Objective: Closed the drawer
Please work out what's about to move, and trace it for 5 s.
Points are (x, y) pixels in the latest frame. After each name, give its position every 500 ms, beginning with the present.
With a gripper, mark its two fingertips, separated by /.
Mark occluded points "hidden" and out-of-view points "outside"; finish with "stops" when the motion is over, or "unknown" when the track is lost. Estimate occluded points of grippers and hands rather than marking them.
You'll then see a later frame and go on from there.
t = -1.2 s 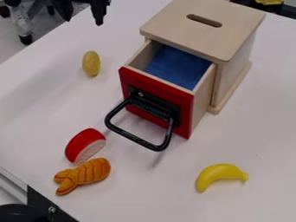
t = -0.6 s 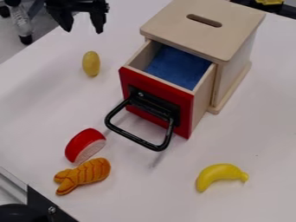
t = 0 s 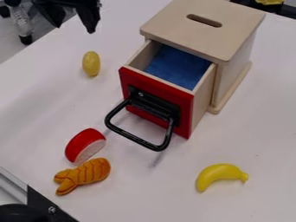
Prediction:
red-fronted wooden drawer with black handle: (164, 91) (164, 91) (164, 91) (164, 91) (164, 91) (171, 83) (177, 75) (183, 67) (188, 61) (190, 59) (190, 58)
black robot gripper: (58, 27)/(91, 33) (72, 48)/(105, 60) (86, 66)/(119, 80) (100, 84)/(132, 100) (114, 102)/(146, 119) (125, 93)/(157, 109) (136, 85)/(167, 99) (148, 76)/(178, 89) (153, 67)/(182, 80) (151, 57)/(181, 70) (144, 43)/(176, 57)

